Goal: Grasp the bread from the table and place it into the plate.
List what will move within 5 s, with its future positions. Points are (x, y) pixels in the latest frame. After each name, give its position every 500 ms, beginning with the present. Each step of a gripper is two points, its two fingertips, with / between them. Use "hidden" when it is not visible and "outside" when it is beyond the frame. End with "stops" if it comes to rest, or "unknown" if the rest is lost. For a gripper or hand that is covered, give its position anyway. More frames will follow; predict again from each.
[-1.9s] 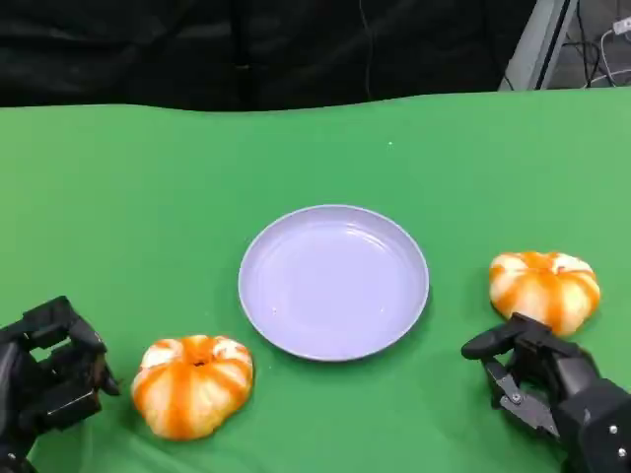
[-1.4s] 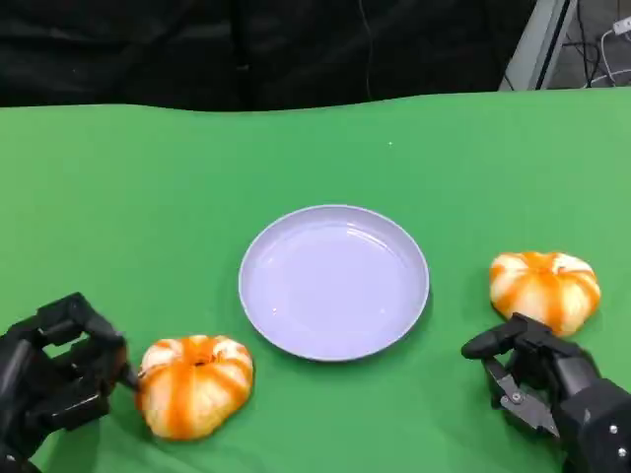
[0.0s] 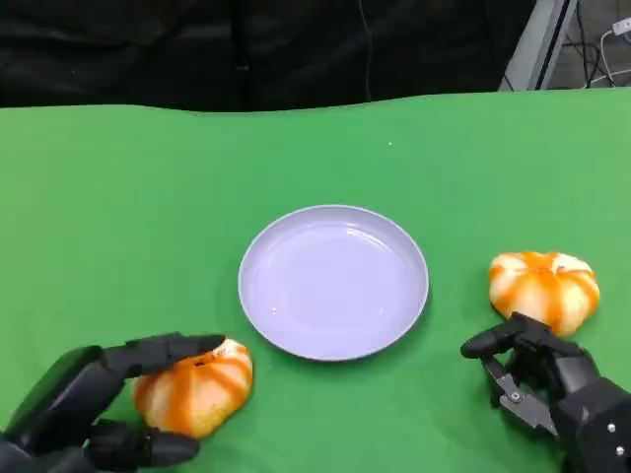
orange-striped bread roll: (192, 386) (194, 383) (194, 382) (192, 383) (187, 380) (179, 374) (171, 368) (172, 353) (175, 335) (185, 307) (204, 296)
left gripper: (197, 448)/(224, 340) (210, 449)/(236, 353) (211, 445)/(242, 359) (198, 438)/(241, 361) (193, 429)/(235, 364) (197, 420)/(226, 366) (200, 411)/(218, 368) (201, 398)/(216, 359) (201, 383)/(217, 348) (212, 356)/(228, 324) (227, 348)/(244, 318)

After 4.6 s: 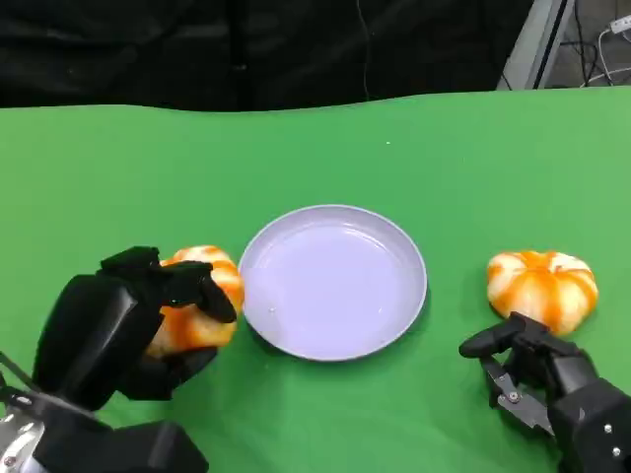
orange-striped bread roll: (191, 302) (207, 295) (239, 285) (267, 276) (294, 272) (321, 268) (328, 276) (328, 294) (328, 300) stops
left gripper: (216, 351)/(233, 319) (230, 348)/(246, 317) (260, 338)/(273, 310) (286, 328)/(301, 302) (307, 326)/(326, 294) (329, 325)/(352, 287) (333, 325)/(368, 283) (345, 321)/(381, 242) (340, 290)/(372, 200) (319, 247)/(332, 171) (283, 216)/(259, 170)

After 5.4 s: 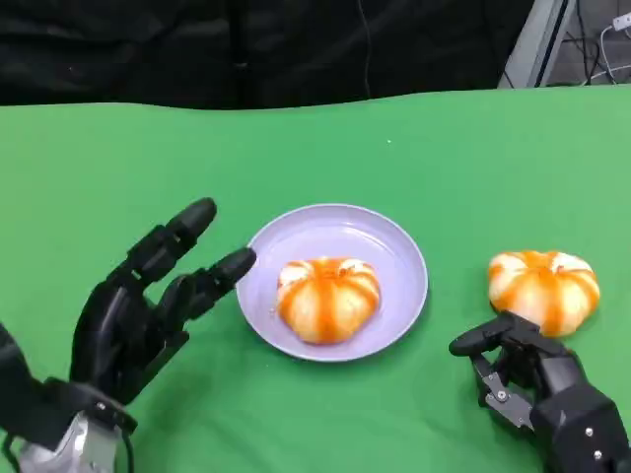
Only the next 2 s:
left gripper: (253, 254)/(213, 203) (236, 316)/(195, 268) (229, 327)/(189, 282) (201, 331)/(177, 288) (171, 370)/(164, 333)

